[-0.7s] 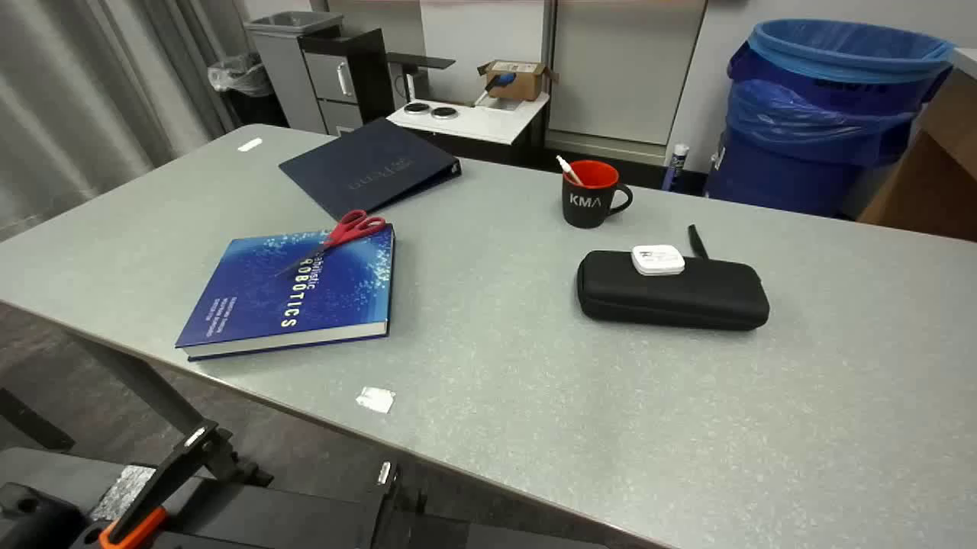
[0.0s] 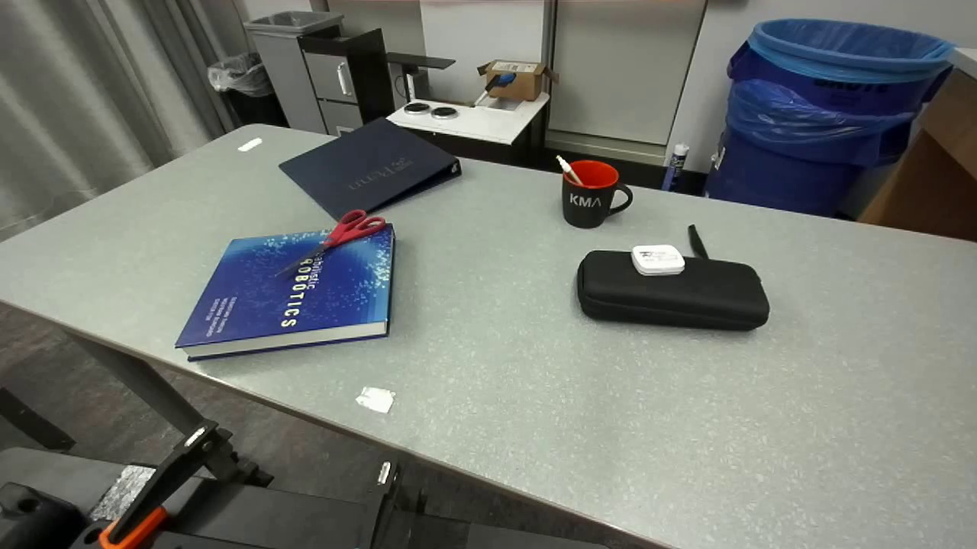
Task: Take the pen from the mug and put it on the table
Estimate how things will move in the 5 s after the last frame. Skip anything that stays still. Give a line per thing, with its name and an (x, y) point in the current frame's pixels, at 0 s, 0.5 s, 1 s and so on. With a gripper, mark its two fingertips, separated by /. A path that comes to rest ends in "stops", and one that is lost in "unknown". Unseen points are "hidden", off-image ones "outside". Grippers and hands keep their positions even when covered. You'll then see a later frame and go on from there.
white and grey pen: (580, 183) (580, 183) (580, 183) (580, 183) (580, 183) (580, 183) (580, 183) (580, 183) (579, 182) (571, 173) (547, 136)
gripper: outside (592, 55)/(518, 44) (593, 54)/(522, 43) (590, 121)/(543, 105) (577, 154)/(545, 136) (565, 159)/(539, 143) (568, 164)/(543, 148) (574, 170)/(555, 157) (568, 165)/(564, 162) (571, 149)/(570, 149) (583, 63)/(582, 63)

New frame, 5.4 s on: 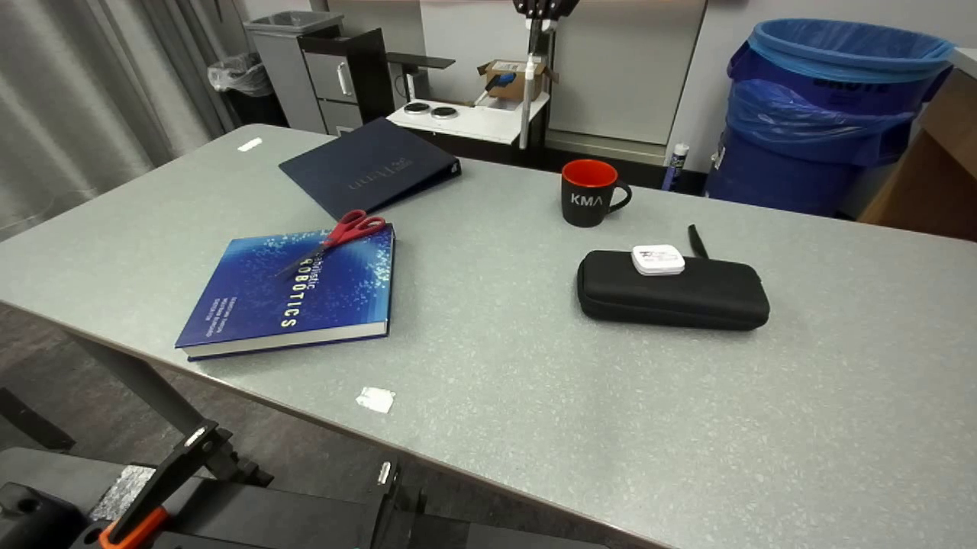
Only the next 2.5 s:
white and grey pen: (527, 101) (507, 170) (514, 206) (515, 214) stops
gripper: (543, 55)/(542, 55) (516, 132)/(515, 132) (524, 170)/(523, 170) (542, 163)/(541, 163) (550, 155)/(531, 154) (558, 146)/(524, 145)

